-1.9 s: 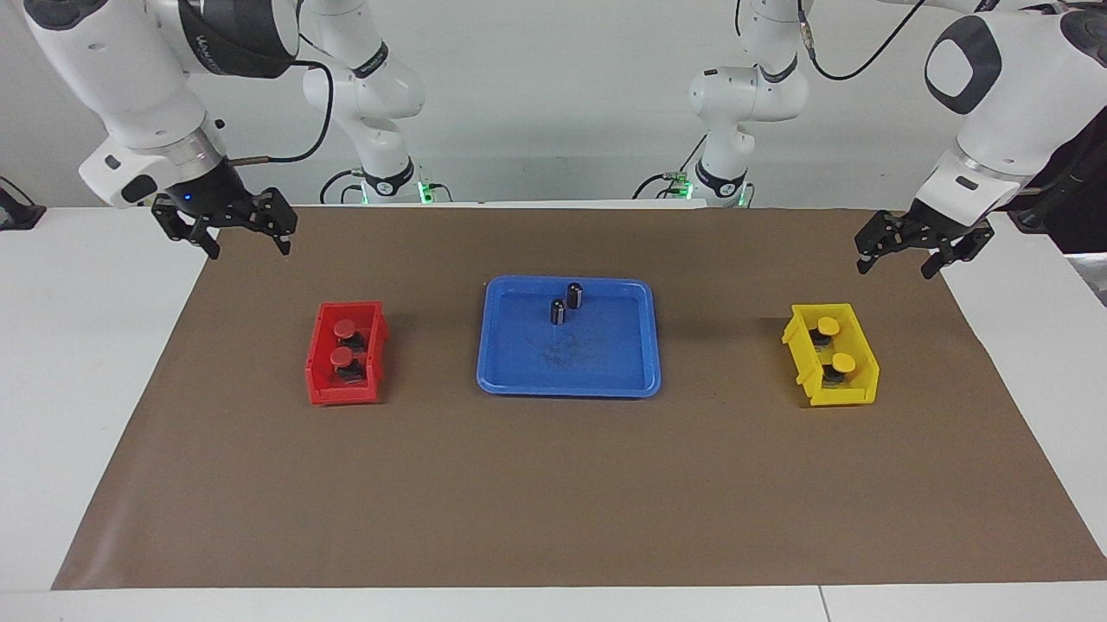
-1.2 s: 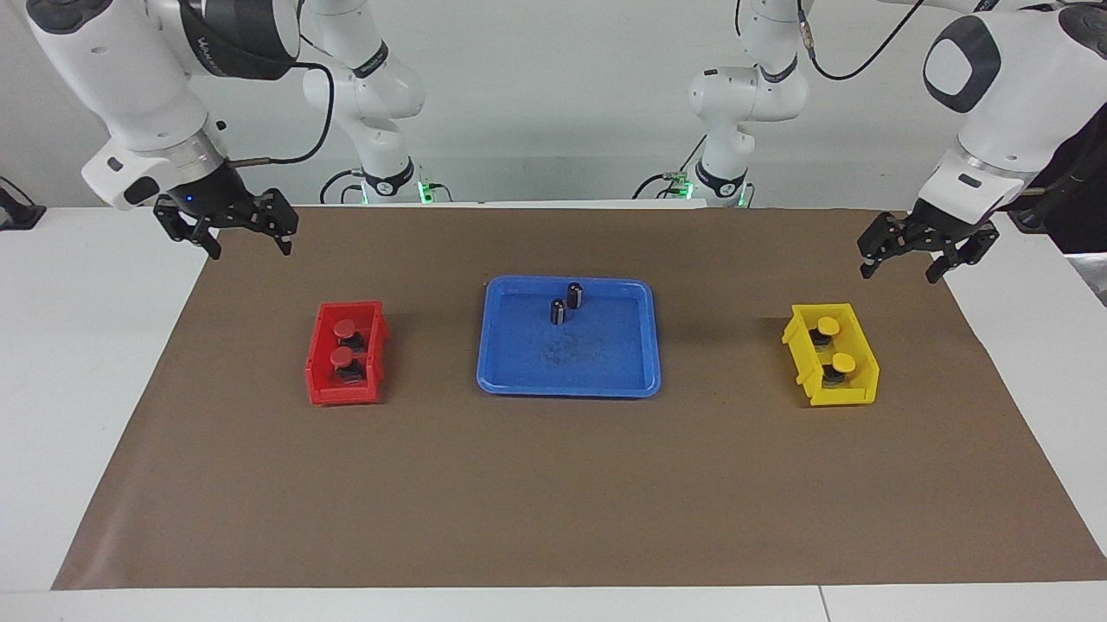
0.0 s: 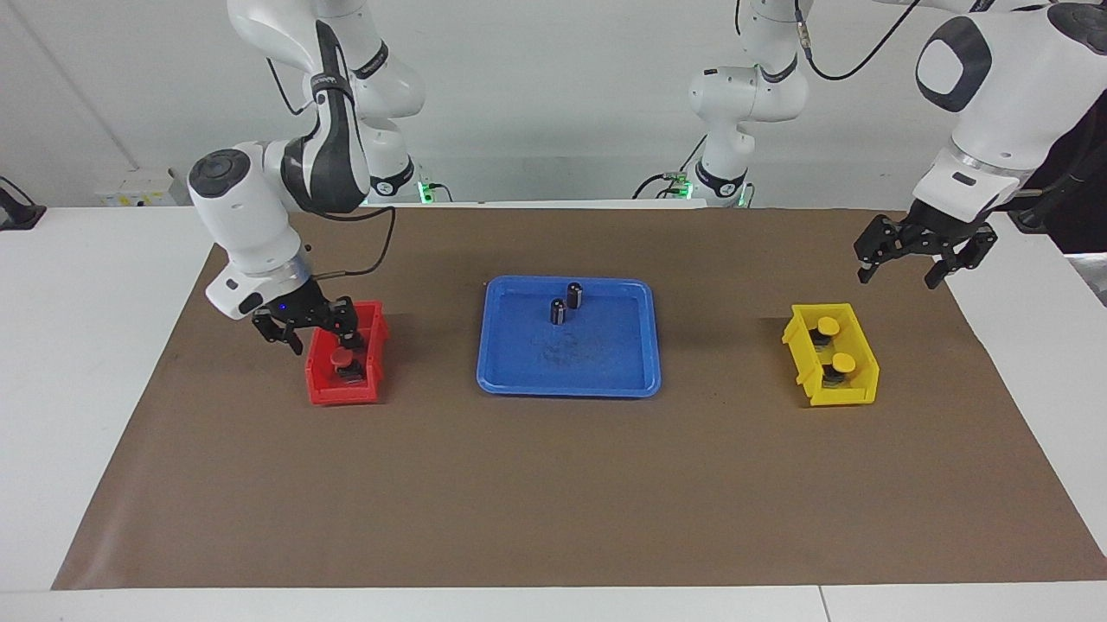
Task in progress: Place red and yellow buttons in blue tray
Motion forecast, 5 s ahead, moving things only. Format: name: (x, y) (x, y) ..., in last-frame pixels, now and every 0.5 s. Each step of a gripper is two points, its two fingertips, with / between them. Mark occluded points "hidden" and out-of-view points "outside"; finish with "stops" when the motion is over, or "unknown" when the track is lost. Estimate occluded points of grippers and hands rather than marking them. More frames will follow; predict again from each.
red button: (346, 365) (346, 365) (346, 365) (344, 365) (347, 348) (490, 343) (552, 348) stops
yellow button: (839, 368) (839, 368) (839, 368) (839, 368) (839, 368) (839, 368) (839, 368) (839, 368) (840, 369) (836, 368) (699, 335)
robot's left gripper: (868, 279)/(931, 283) (871, 279)/(933, 283) (873, 280)/(935, 283) (879, 280)/(940, 283) (895, 296)/(956, 296) (854, 366)/(895, 366) (834, 369)/(865, 370) (831, 368)/(864, 368) (826, 367)/(860, 366) (842, 363)/(864, 363) (696, 331)/(718, 329)
robot's right gripper: (299, 350)/(345, 345) (317, 367)/(357, 362) (324, 367)/(359, 363) (331, 365)/(353, 363) (325, 347)/(349, 344) (500, 341)/(523, 341) (545, 349)/(566, 350) (535, 353)/(567, 353) (409, 332)/(453, 331) (334, 324)/(374, 319) (319, 328)/(356, 325)

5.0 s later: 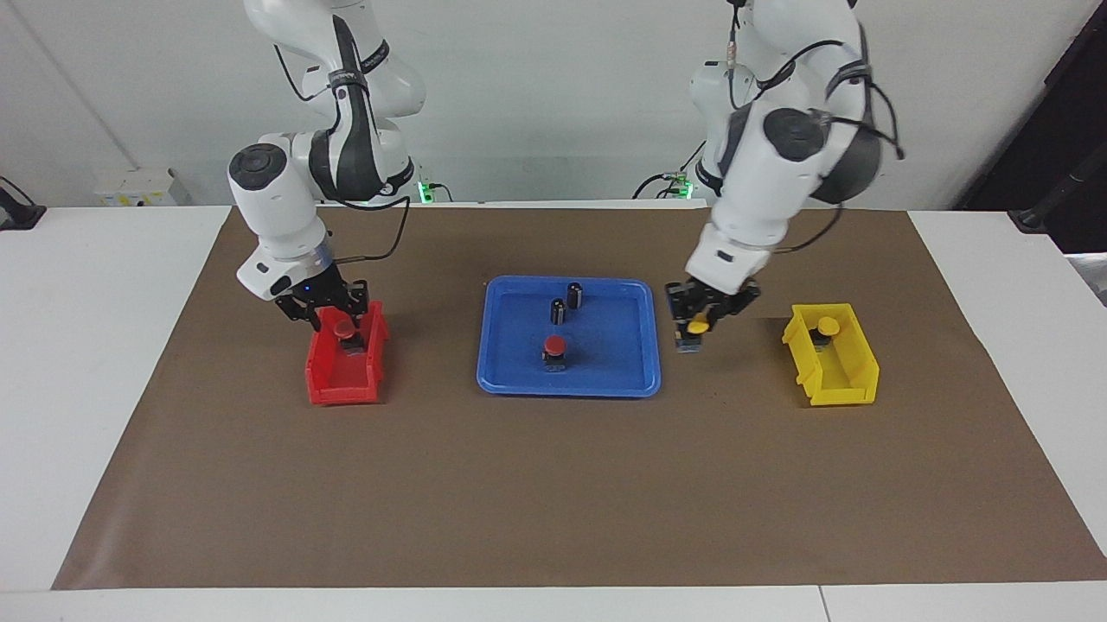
red button: (349, 335) (349, 335) (349, 335) (360, 337) (419, 343) (477, 350) (503, 350) stops
yellow button: (694, 333) (620, 356) (602, 359) stops
yellow button: (823, 332) (823, 332) (823, 332) (823, 332) (823, 332) (823, 332) (823, 332) (828, 333) (833, 319) (771, 308) (674, 320)
robot's left gripper: (683, 331)/(706, 329) (591, 361)/(612, 359) (584, 353)/(625, 349) (778, 339)/(829, 334) (813, 346)/(848, 344) (824, 333)/(855, 332) (817, 332)/(848, 331) (821, 335)/(841, 334) (845, 321)/(866, 320) (764, 303)/(786, 300) (661, 318)/(682, 315)
robot's right gripper: (319, 329)/(356, 325) (326, 335)/(359, 332) (333, 334)/(362, 332) (330, 330)/(352, 327) (395, 333)/(419, 330) (479, 345)/(501, 344) (488, 351)/(510, 350) (492, 347)/(516, 346) (430, 338)/(482, 341) (288, 281)/(347, 288) (218, 235)/(281, 242)

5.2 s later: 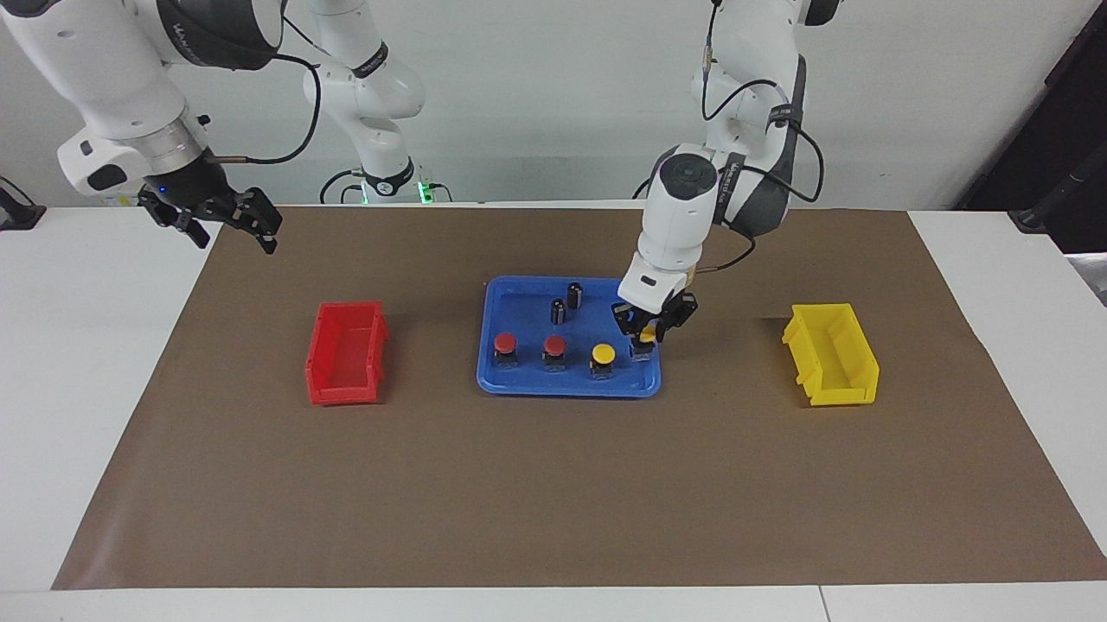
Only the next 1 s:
robot's left gripper: (636, 344)/(657, 340) (625, 366)/(650, 362) (648, 326)/(701, 321)

